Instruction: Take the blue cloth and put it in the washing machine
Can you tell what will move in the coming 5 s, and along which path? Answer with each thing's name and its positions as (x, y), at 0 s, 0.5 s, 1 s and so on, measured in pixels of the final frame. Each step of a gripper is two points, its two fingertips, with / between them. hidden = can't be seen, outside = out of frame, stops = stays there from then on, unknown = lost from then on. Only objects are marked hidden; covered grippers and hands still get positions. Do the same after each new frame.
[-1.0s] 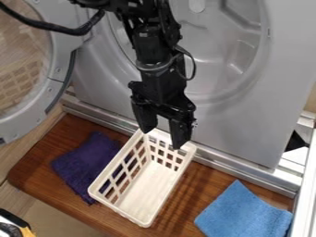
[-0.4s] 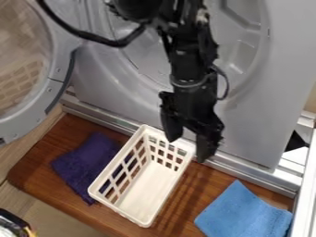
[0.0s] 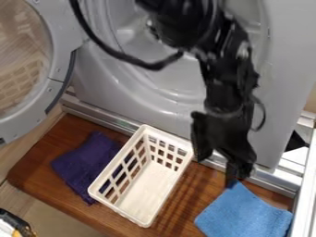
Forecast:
blue cloth: (243, 220) (243, 220) (243, 220) (247, 220) (247, 220) (244, 221) (221, 195) (192, 163) (171, 123) (184, 97) (196, 82)
black robot gripper: (202, 160)/(230, 187) (218, 191)/(243, 222) (236, 206)/(260, 235) (245, 212)/(265, 235) (248, 214)/(258, 226) (247, 216)/(253, 222) (223, 186)/(229, 191) (192, 147)/(199, 153) (170, 104)/(177, 110) (181, 81)/(188, 86) (197, 70)/(204, 75)

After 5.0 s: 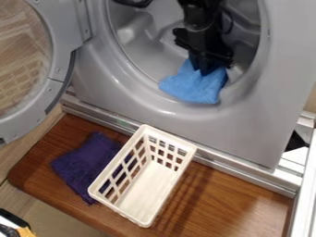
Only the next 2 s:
blue cloth: (196, 82) (197, 79) (194, 81) (190, 89) (188, 94)
black robot gripper: (197, 70)/(204, 75) (199, 64)/(215, 72) (190, 67)/(216, 79) (189, 80)/(216, 96) (188, 88)/(216, 106)

